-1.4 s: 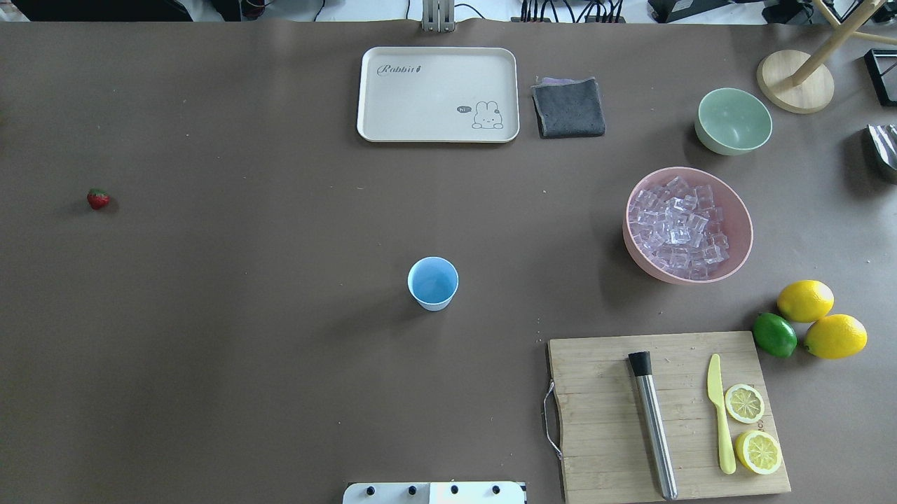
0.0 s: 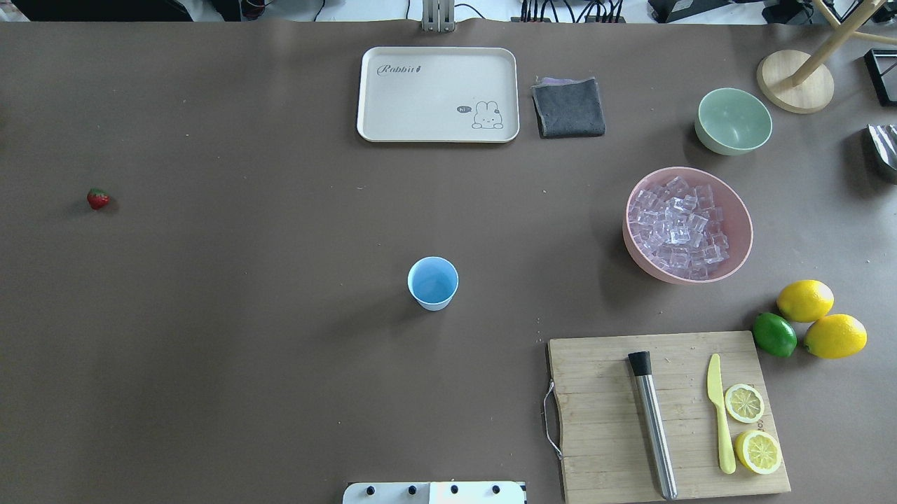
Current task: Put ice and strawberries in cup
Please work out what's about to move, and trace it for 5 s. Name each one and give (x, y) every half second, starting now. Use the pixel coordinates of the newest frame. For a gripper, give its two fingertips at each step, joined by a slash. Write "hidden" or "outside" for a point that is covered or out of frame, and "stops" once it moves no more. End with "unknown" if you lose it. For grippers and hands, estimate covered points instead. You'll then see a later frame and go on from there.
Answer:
clear ice cube: (677, 232) (677, 232) (677, 232) (677, 232) (677, 232) (677, 232) (672, 233) (664, 226) (623, 217) (542, 227) (483, 254)
robot's right gripper: outside outside (811, 191)/(866, 188) (694, 206)/(748, 204) (667, 231)/(717, 230) (671, 239)/(703, 237) (666, 240)/(696, 239) (665, 235)/(678, 234) (619, 212)/(633, 213) (521, 224)/(536, 226) (438, 259)/(454, 262)

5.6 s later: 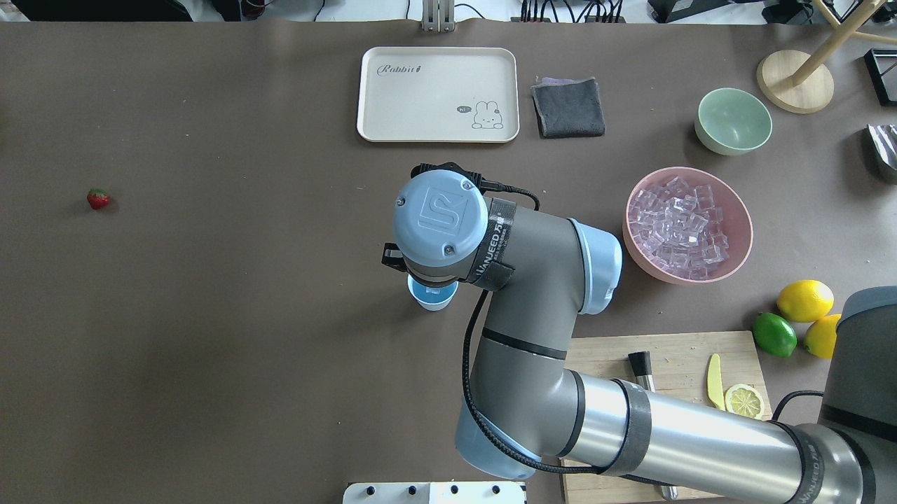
clear ice cube: (680, 216) (680, 216) hidden (680, 216) (680, 216) (680, 216) (680, 216) (680, 216) (647, 211) (614, 207) (581, 202)
robot's right gripper: (420, 267)/(447, 272) (467, 227)/(527, 234) (589, 190)/(646, 189) (646, 188)/(697, 186) (671, 198)/(713, 197) (684, 209)/(721, 209) (677, 215)/(710, 216) (674, 221)/(706, 222) (679, 220)/(691, 220) (661, 206)/(673, 206) (584, 194)/(598, 196)

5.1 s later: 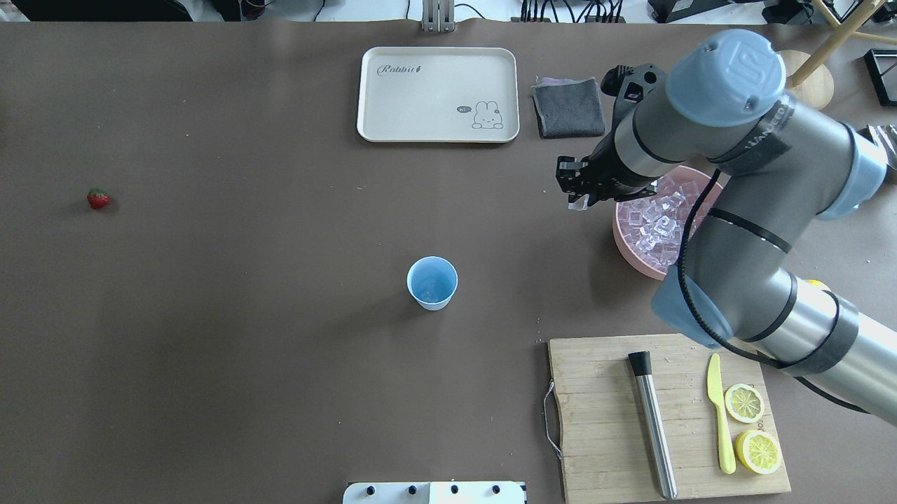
clear ice cube: (577, 202) (480, 241) hidden (434, 286) stops
robot's right gripper: (573, 197)/(587, 199) (475, 234)/(489, 238) (433, 247)/(448, 251) (416, 248)/(463, 260) (451, 233)/(511, 245) (546, 211)/(603, 213) (606, 202)/(659, 202) (636, 209)/(687, 209) (644, 218)/(686, 219) (641, 226)/(678, 226) (640, 227)/(658, 227)

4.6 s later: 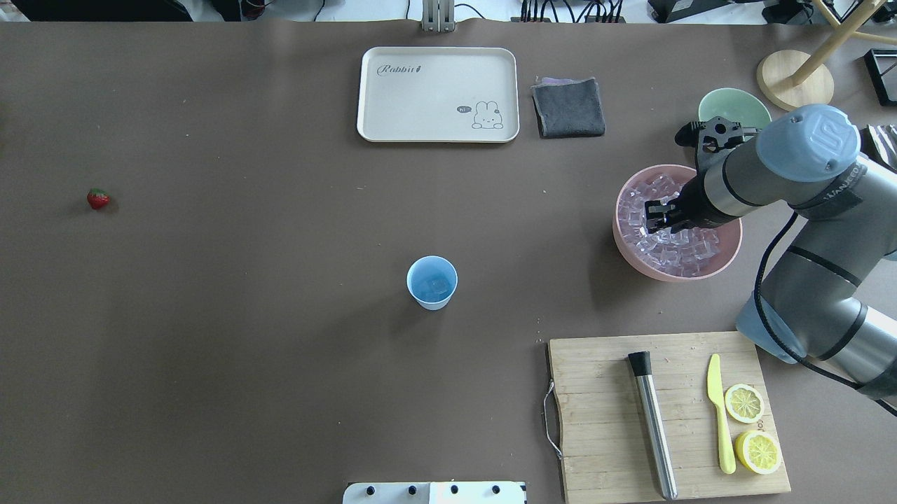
clear ice cube: (652, 224) (636, 223) hidden hidden hidden hidden (429, 287) stops
robot's left gripper: outside outside outside outside outside outside outside outside outside outside outside/(37, 201)
robot's right gripper: (642, 228)/(674, 227) (633, 224)/(651, 224) (544, 218)/(564, 219) (459, 263)/(479, 265) (421, 271)/(442, 273) (410, 268)/(440, 273) (420, 265)/(478, 274) (561, 207)/(619, 205) (749, 157)/(808, 149) outside outside

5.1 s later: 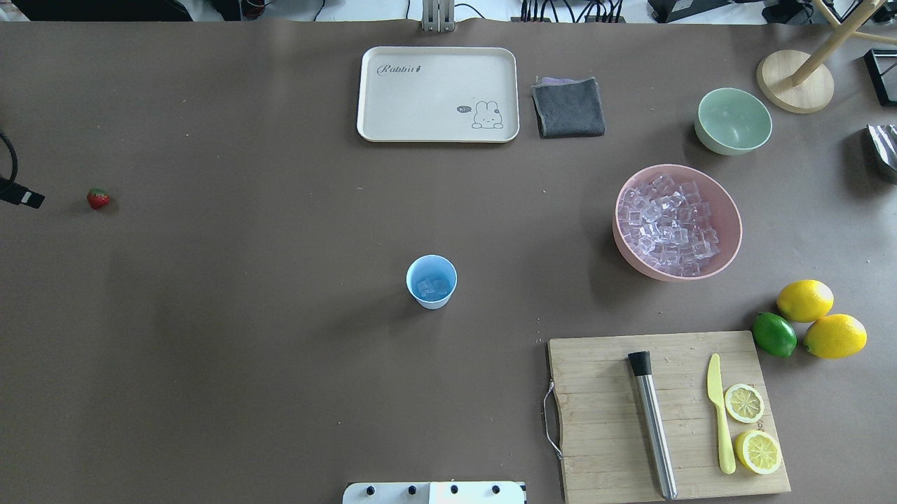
red strawberry: (98, 199) (98, 199) (98, 199) hidden hidden hidden hidden hidden (206, 200) (293, 231) (395, 269)
robot's left gripper: (2, 181)/(43, 201) (52, 175)/(94, 193) (70, 182)/(112, 202) (70, 187)/(108, 205) (75, 188)/(108, 205) (80, 191)/(107, 204) (87, 195)/(113, 208) (99, 190)/(113, 197) (154, 186)/(168, 188) (291, 227)/(305, 225) (395, 272)/(409, 269)

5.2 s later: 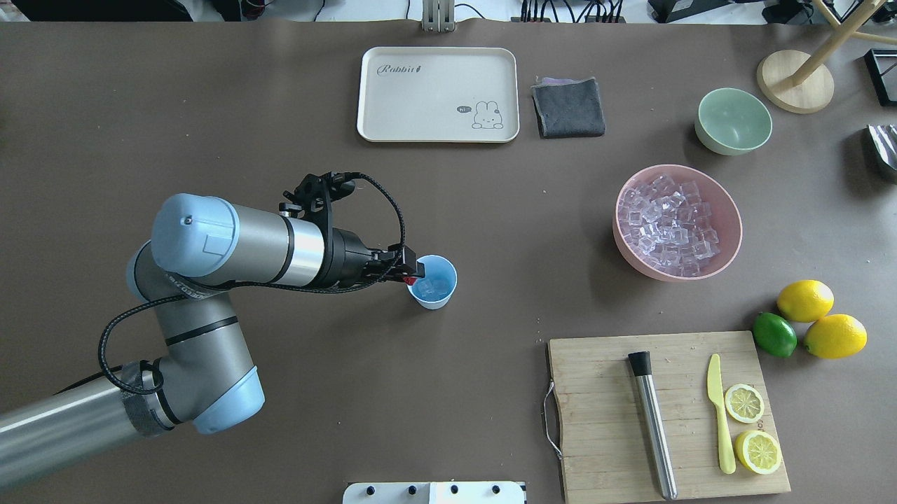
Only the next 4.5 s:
red strawberry: (411, 276) (418, 272) (437, 281) (438, 281) (433, 277) stops
robot's left gripper: (402, 275)/(417, 272) (410, 271)/(425, 268) (402, 279)/(438, 272) (388, 277)/(431, 268) (295, 235)/(336, 232) (137, 194)/(177, 200) outside/(11, 177) outside outside outside

